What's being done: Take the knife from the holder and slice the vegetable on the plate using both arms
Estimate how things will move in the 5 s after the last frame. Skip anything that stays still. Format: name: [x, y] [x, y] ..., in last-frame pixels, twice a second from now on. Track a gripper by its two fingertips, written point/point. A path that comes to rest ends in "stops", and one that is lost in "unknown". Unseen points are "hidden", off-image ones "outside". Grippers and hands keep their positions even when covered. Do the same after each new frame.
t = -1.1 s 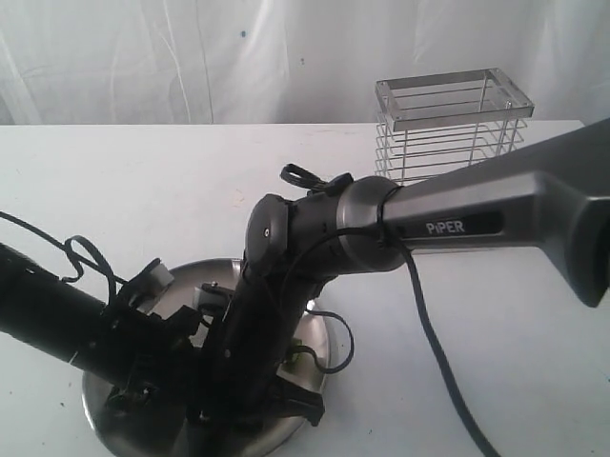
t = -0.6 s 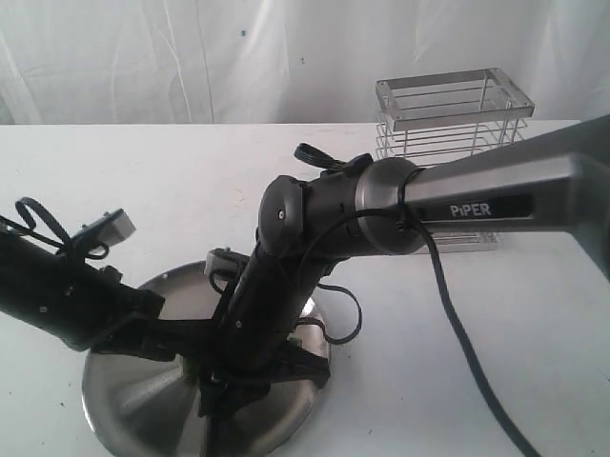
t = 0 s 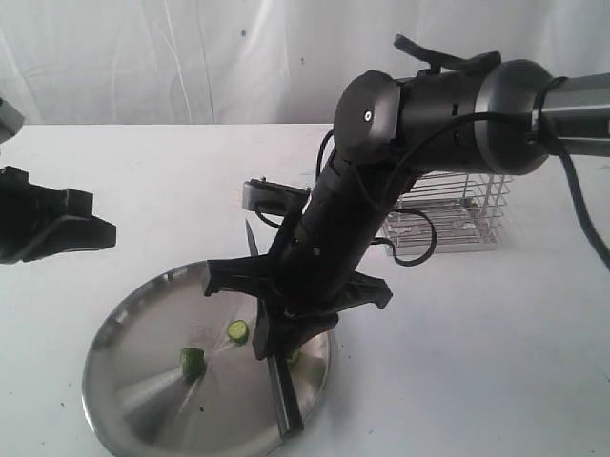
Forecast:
black knife: [270, 335] [241, 326] [207, 367] [214, 364] stops
robot's left gripper: [117, 240]/[120, 238] outside [7, 237]/[10, 236] outside outside outside [26, 334]/[29, 334] [23, 332]/[25, 332] [23, 332]/[25, 333] [22, 333]/[24, 334] outside
robot's right gripper: [249, 356]/[266, 357] [226, 347]/[241, 349] [198, 377]/[238, 387] [261, 229]/[267, 231] outside outside outside outside outside stops

